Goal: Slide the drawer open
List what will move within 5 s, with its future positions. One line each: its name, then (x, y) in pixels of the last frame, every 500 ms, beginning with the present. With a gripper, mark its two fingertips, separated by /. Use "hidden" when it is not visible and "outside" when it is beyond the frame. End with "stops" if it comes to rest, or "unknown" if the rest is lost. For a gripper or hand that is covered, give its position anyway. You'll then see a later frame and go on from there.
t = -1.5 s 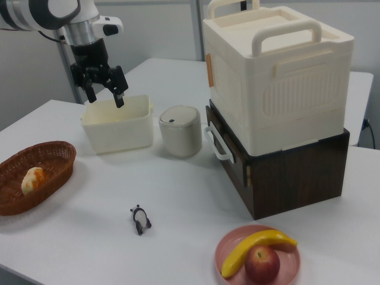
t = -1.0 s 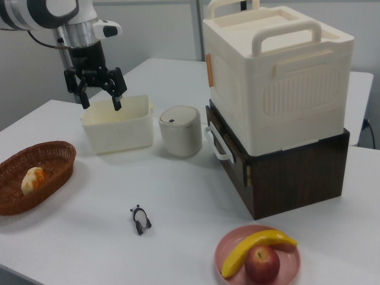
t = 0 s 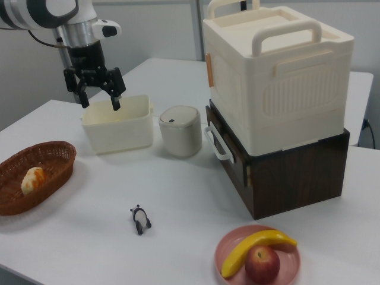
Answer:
gripper: (116, 109)/(88, 108) (116, 109)/(88, 108) (126, 104)/(94, 108) (158, 108)/(128, 119) (191, 117)/(163, 129) (203, 125)/(175, 137) (208, 135)/(180, 146) (217, 135)/(189, 147) (217, 137)/(189, 148) (218, 140)/(190, 151) (218, 141)/(190, 152)

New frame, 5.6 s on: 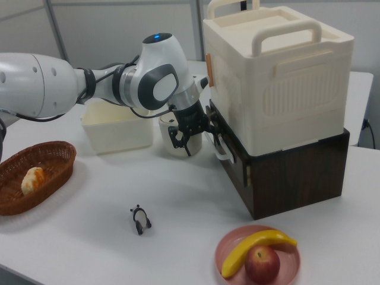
wooden drawer with white handle: (260, 142) (260, 142) (260, 142) (260, 143) (259, 143) (259, 143) (258, 143) (256, 143) (255, 144) (252, 144) (249, 145)
gripper: (218, 143)/(191, 154) (217, 145)/(193, 154) (217, 144)/(194, 153) (216, 144)/(196, 152) (215, 145)/(198, 151) (215, 145)/(198, 151) (213, 145)/(202, 149) (211, 146)/(205, 148) (210, 147)/(206, 148) stops

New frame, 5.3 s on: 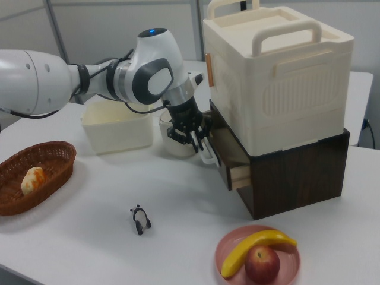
wooden drawer with white handle: (246, 146) (234, 149) (227, 150) (226, 151) (224, 151) (222, 151) (221, 152) stops
gripper: (202, 149)/(198, 150) (186, 149)/(182, 150) (179, 149)/(176, 151) (179, 150)/(176, 151) (177, 150)/(173, 151) (176, 150)/(172, 151) (175, 150)/(163, 155) (170, 140)/(161, 144) (163, 138)/(149, 142) (132, 119)/(108, 115) (142, 105)/(119, 99)

